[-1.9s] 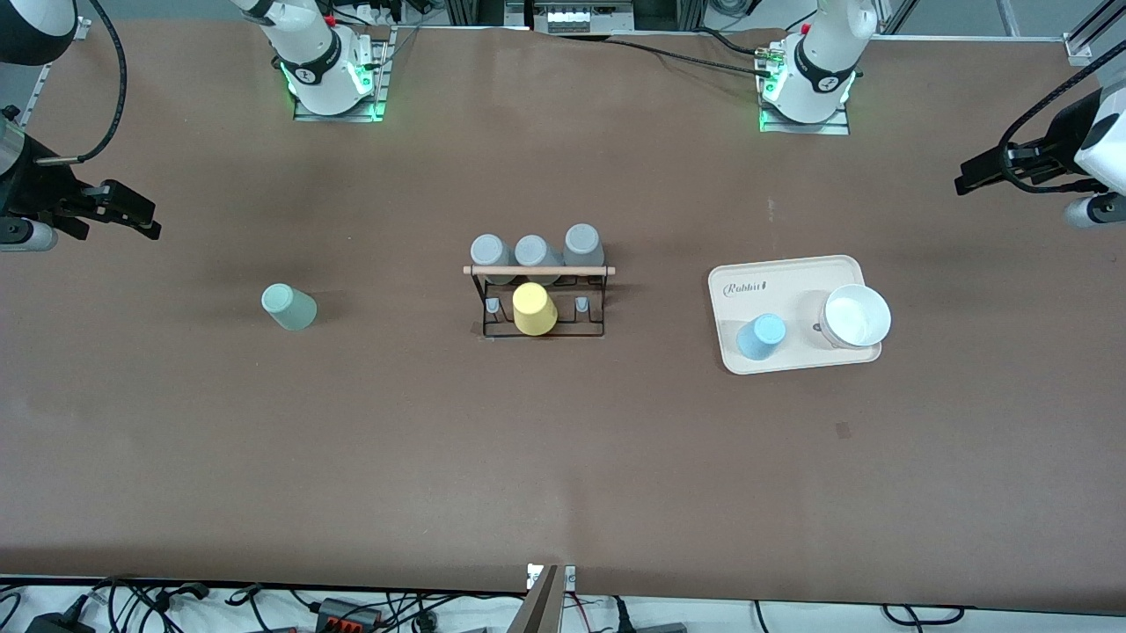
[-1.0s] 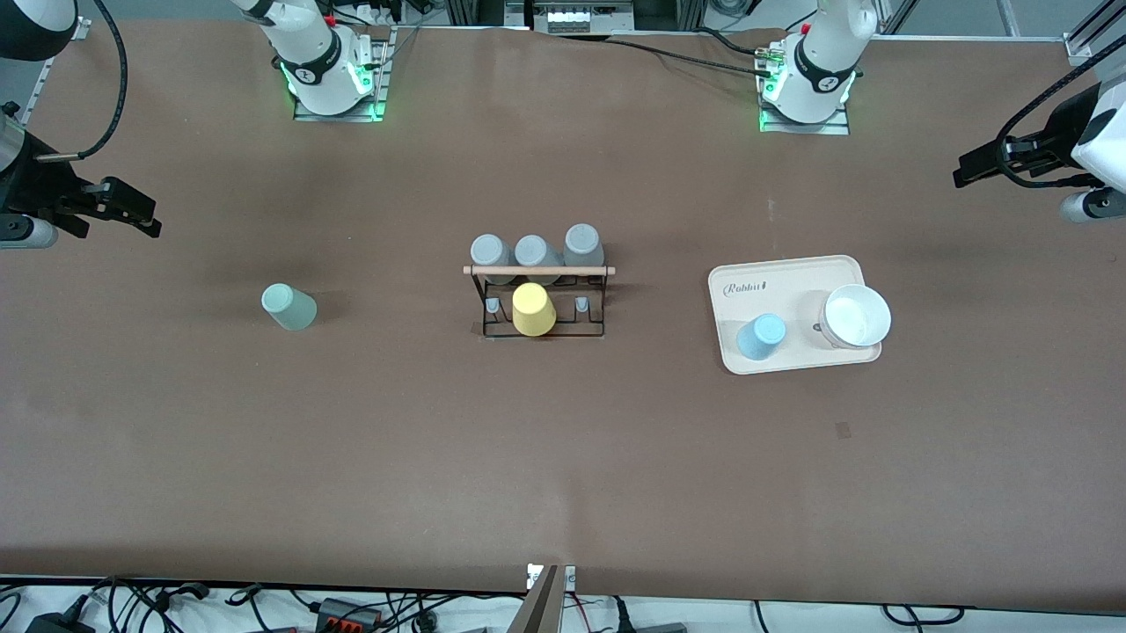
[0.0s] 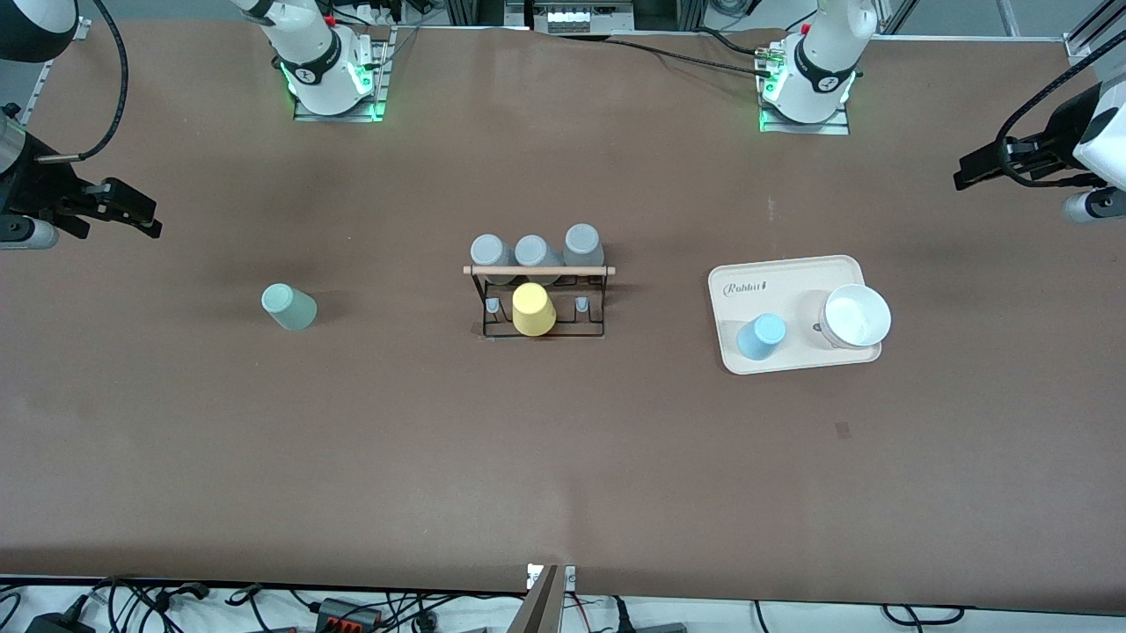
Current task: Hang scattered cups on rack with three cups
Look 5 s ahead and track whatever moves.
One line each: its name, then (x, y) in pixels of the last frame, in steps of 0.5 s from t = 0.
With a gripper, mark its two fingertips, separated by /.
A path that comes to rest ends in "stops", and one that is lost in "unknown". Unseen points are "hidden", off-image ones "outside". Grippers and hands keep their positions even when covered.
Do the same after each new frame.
light blue cup: (760, 336) (760, 336) (760, 336) (760, 336) (760, 336) (760, 336) (760, 336) (760, 336) (754, 341) (724, 342) (671, 327)
robot's left gripper: (959, 182)/(1027, 173) (959, 182)/(1027, 173) (959, 184)/(1028, 177) (949, 189)/(1017, 185) (861, 265)/(918, 267) (782, 314)/(830, 318) (753, 317)/(798, 321) (745, 319)/(788, 324) (748, 327)/(778, 331) (707, 312)/(741, 313) (619, 286)/(652, 275)
robot's right gripper: (89, 232)/(155, 232) (87, 232)/(154, 232) (91, 234)/(157, 234) (95, 236)/(160, 236) (95, 236)/(160, 236) (94, 236)/(159, 236) (94, 237)/(159, 237) (96, 239)/(161, 239) (101, 242)/(165, 243) (114, 251)/(176, 251) (174, 289)/(230, 288)

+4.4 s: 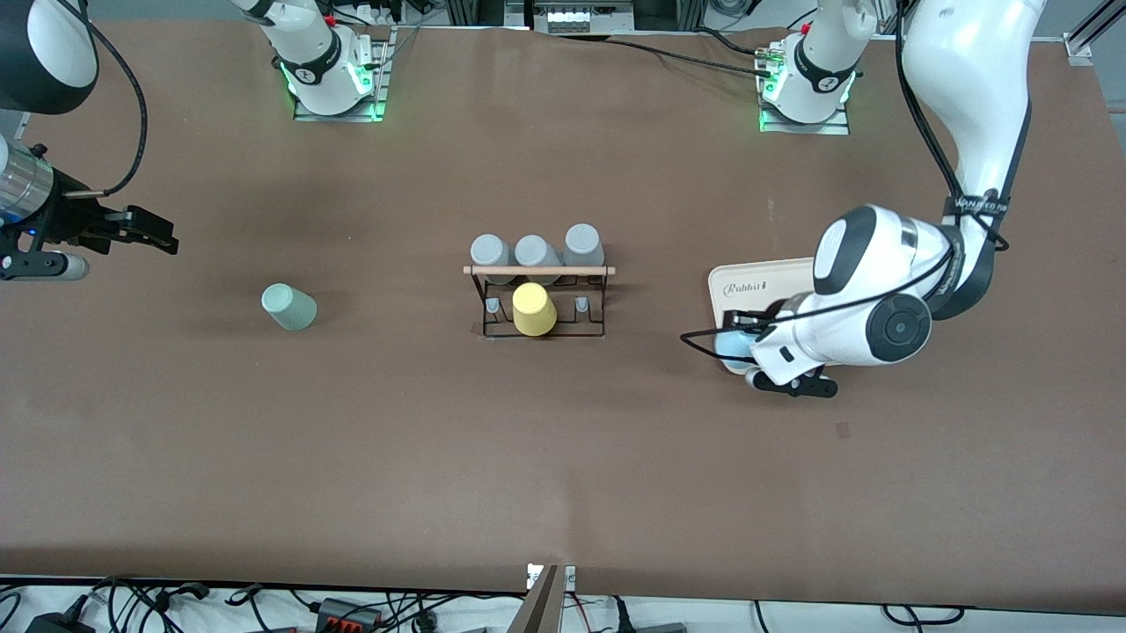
light blue cup: (739, 346) (685, 331) (632, 316) (587, 305) (584, 311) stops
robot's left gripper: (731, 321)/(764, 325) (642, 290)/(676, 283) (585, 290)/(615, 276) (572, 286)/(602, 272) (574, 312)/(620, 293) (789, 304)/(834, 269) (852, 241)/(911, 213) (848, 225)/(912, 208) (829, 200)/(896, 196) (850, 205)/(916, 200) (853, 210)/(920, 205)
robot's right gripper: (110, 248)/(172, 248) (152, 278)/(210, 277) (213, 308)/(267, 306) (216, 320)/(269, 319) (212, 322)/(265, 321) (219, 323)/(271, 322) (237, 319)/(287, 318) (252, 311)/(299, 309) (259, 303)/(305, 302) (251, 302)/(296, 302) (260, 303)/(292, 303)

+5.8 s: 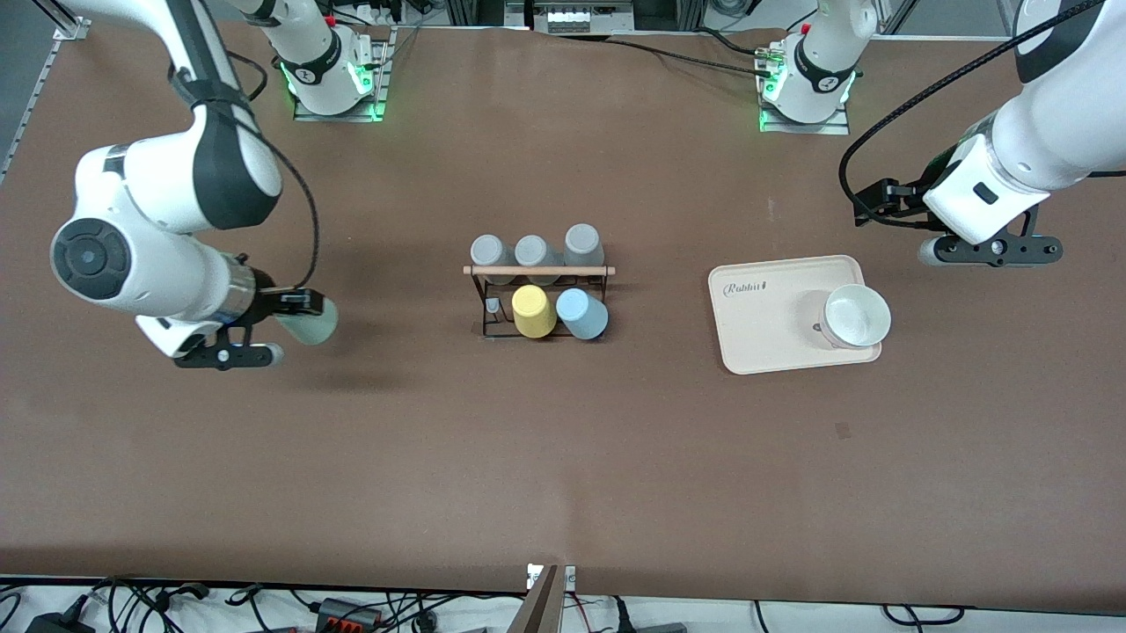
mint green cup: (306, 316) (400, 309) (444, 308) (486, 313) stops
robot's right gripper: (280, 309)/(318, 309) (376, 295)/(413, 303) (431, 288)/(467, 302) (463, 295)/(497, 310) (467, 297)/(500, 311) (469, 300)/(500, 315) (465, 300)/(503, 318) (455, 308)/(500, 331) (398, 324)/(445, 351) (236, 336)/(297, 349) (100, 331)/(169, 337)

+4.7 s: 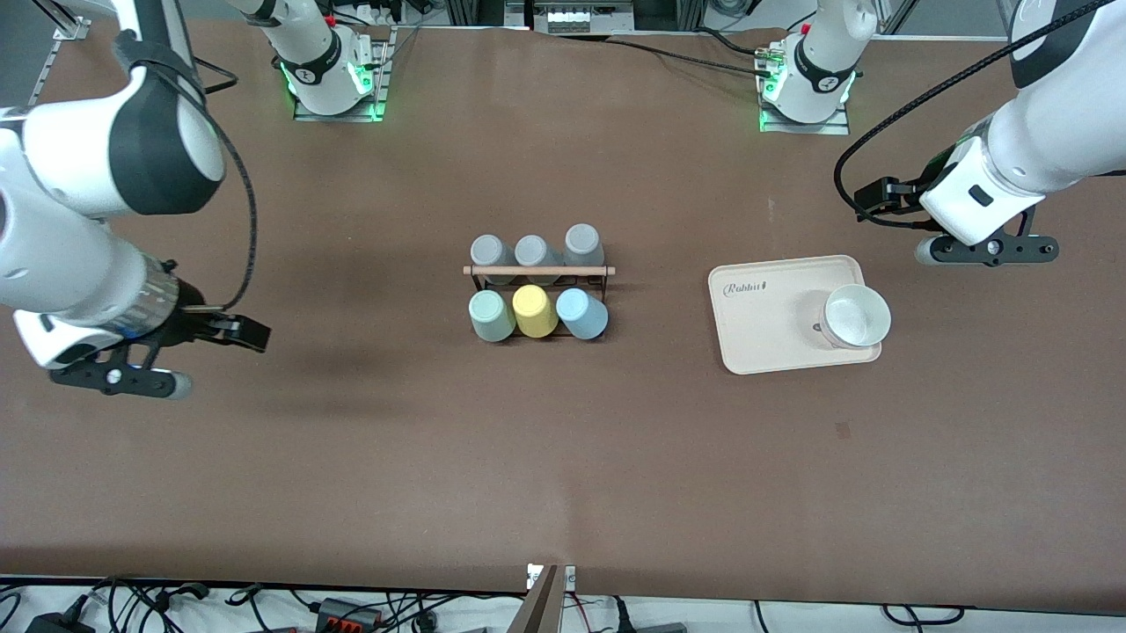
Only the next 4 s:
robot's right gripper: (194, 335)/(259, 345) (50, 318)/(120, 325) (44, 295)/(115, 300) (75, 266)/(141, 271) stops

